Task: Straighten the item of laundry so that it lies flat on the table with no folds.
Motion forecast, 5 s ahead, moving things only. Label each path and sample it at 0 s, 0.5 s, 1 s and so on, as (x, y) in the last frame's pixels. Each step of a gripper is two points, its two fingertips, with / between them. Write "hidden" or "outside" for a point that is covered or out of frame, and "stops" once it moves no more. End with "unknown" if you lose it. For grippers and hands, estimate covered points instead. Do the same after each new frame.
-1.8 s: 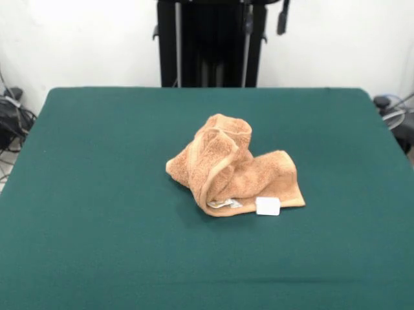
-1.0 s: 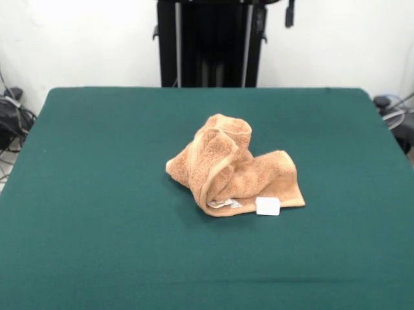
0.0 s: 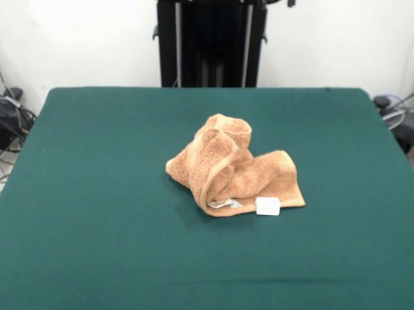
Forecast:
gripper: (290, 5)/(269, 7) (277, 31)/(259, 36) (274, 70)/(257, 75) (277, 99)/(260, 104) (273, 117)/(254, 122) (264, 118)/(244, 122) (267, 133)/(246, 138) (280, 134)/(258, 140) (271, 114)/(246, 119) (251, 115)/(223, 120) (241, 128)/(212, 133)

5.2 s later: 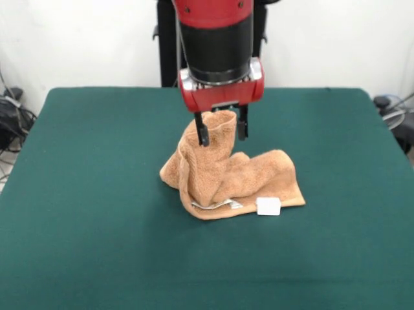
orange towel: (228, 171) (228, 171) (226, 170) (226, 170) (226, 170) (223, 170) (225, 177) (225, 178) (223, 176) (212, 166) (191, 150)
gripper: (240, 140)/(213, 145) (217, 156)/(191, 162) (201, 159)/(201, 159) (220, 153)/(195, 159) (220, 139)/(195, 145) (204, 150)/(180, 155) (210, 171)/(188, 177) (199, 174)/(197, 174) (198, 172)/(196, 172) (184, 148)/(182, 149) (166, 127)/(164, 128)

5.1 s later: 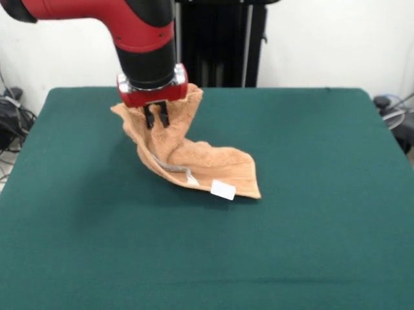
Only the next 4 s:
orange towel: (187, 147) (184, 129) (207, 107) (210, 104) (210, 101) (215, 89) (219, 94) (228, 116) (214, 148)
gripper: (164, 126)/(162, 127) (167, 105)/(165, 105) (197, 79)/(195, 80) (213, 71)/(210, 71) (216, 65)/(213, 66) (221, 52)/(218, 52) (225, 58)/(222, 58) (238, 76)/(236, 77) (250, 77)/(229, 84)

